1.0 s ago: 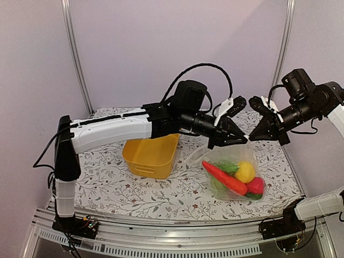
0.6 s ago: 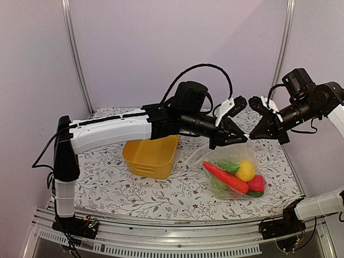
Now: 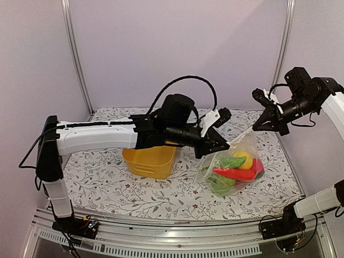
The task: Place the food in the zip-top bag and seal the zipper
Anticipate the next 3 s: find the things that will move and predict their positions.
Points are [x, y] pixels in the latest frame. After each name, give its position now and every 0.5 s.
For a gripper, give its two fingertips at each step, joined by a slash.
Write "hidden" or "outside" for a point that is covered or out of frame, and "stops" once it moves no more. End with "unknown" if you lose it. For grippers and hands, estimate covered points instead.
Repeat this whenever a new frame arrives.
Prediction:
clear zip-top bag of toy food: [232, 166] [232, 167] [232, 167] [230, 161] [221, 143] [216, 168] [215, 170]
robot's left gripper: [227, 146]/[227, 147] [211, 159]/[211, 160] [204, 163]/[204, 164] [206, 156]/[206, 156] [204, 139]/[204, 140] [196, 193]/[197, 212] [192, 137]/[203, 161]
robot's right gripper: [254, 128]/[254, 128] [254, 127]/[254, 127] [253, 127]/[253, 127] [252, 121]/[252, 121] [250, 126]/[250, 125] [247, 171]/[246, 162] [247, 123]/[256, 111]

